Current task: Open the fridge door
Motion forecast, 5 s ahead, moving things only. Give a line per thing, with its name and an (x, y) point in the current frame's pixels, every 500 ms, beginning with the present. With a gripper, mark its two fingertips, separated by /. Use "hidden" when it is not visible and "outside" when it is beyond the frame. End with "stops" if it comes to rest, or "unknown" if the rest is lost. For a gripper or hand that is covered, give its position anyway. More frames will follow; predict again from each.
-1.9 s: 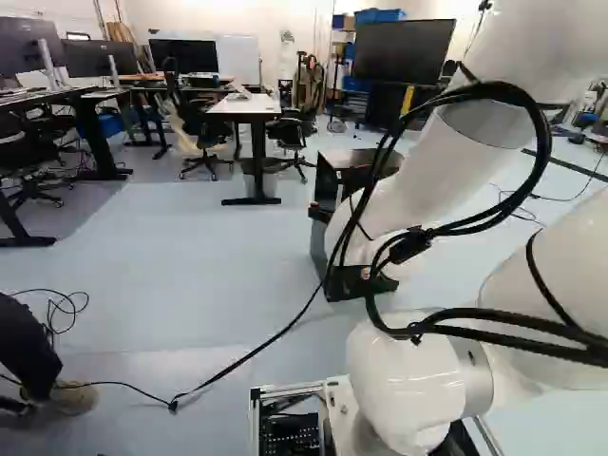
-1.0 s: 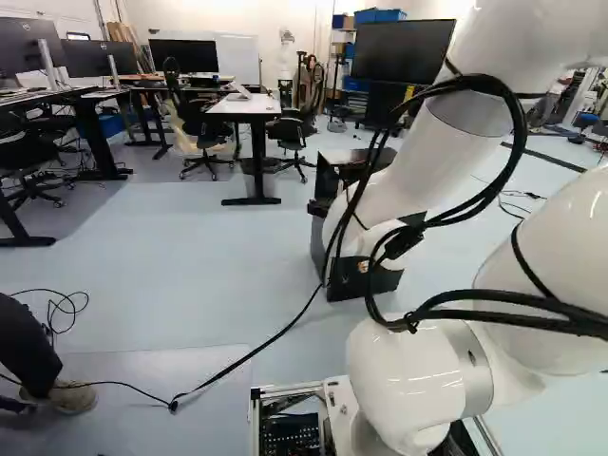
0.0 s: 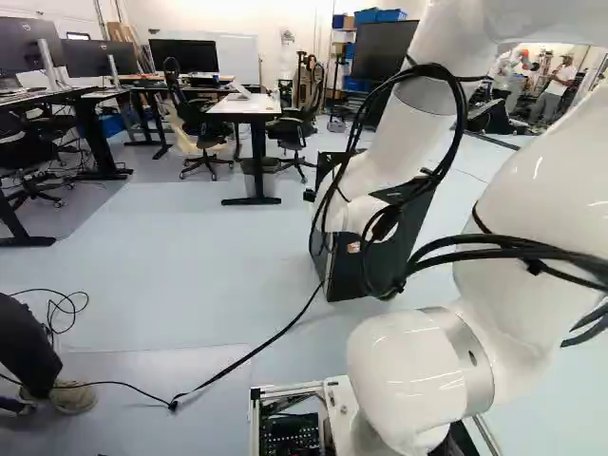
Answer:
robot gripper: (334, 183)/(370, 190) (334, 175)/(365, 187) (335, 169)/(359, 187) (337, 168)/(354, 191) (339, 170)/(352, 196) (343, 176)/(354, 203) (349, 181)/(359, 210) (354, 184)/(364, 213) (357, 185)/(365, 212) (356, 184)/(362, 210) (355, 184)/(360, 208)

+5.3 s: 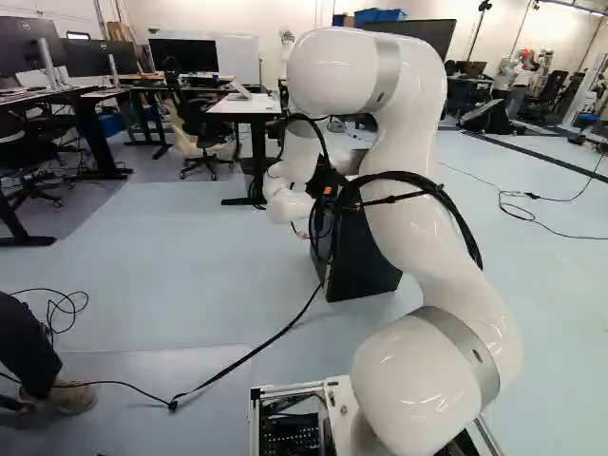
black mini fridge door: (377, 237) (377, 237) (377, 237) (377, 237) (377, 237) (377, 237) (381, 244) (391, 253) (404, 259) (417, 264) (422, 265)
black strap with cord: (234, 366) (234, 366) (234, 366) (234, 366) (234, 366) (234, 366) (234, 366) (236, 365) (240, 366) (243, 369) (245, 376)
robot gripper: (355, 186)/(360, 206) (357, 189)/(362, 204) (360, 190)/(364, 203) (362, 190)/(367, 203) (365, 189)/(369, 202) (369, 188)/(372, 201) (379, 199)/(382, 212) (396, 217)/(397, 231) (410, 231)/(409, 251) (425, 243)/(421, 271) (432, 236)/(427, 268)

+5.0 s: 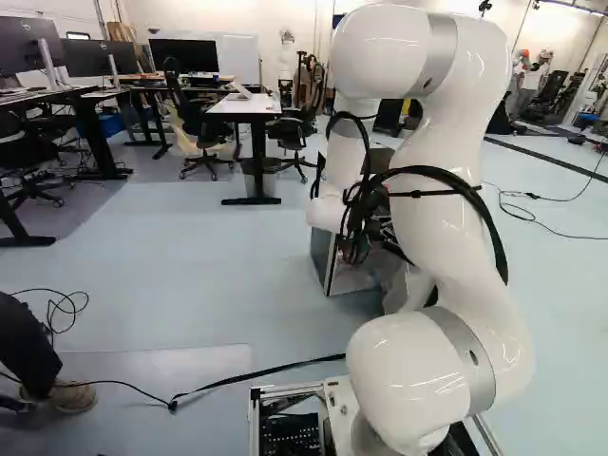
black mini fridge door: (422, 265) (424, 265) (425, 265) (434, 265) (445, 266) (453, 266) stops
black strap with cord: (245, 376) (246, 376) (246, 376) (253, 380) (261, 385) (271, 387) stops
robot gripper: (432, 236)/(427, 268) (442, 231)/(437, 264) (452, 227)/(447, 259) (472, 226)/(467, 258) (494, 226)/(489, 257) (510, 226)/(504, 256) (510, 225)/(504, 256) (502, 225)/(496, 256) (493, 222)/(487, 253) (487, 217)/(482, 248) (481, 212)/(479, 242)

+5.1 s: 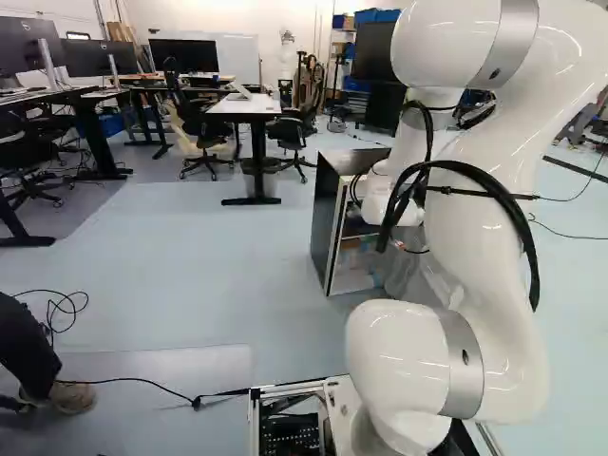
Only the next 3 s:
robot gripper: (480, 211)/(478, 241) (456, 201)/(463, 229) (432, 192)/(448, 216) (405, 191)/(429, 208) (376, 193)/(409, 201) (354, 198)/(390, 201) (343, 203)/(380, 203)

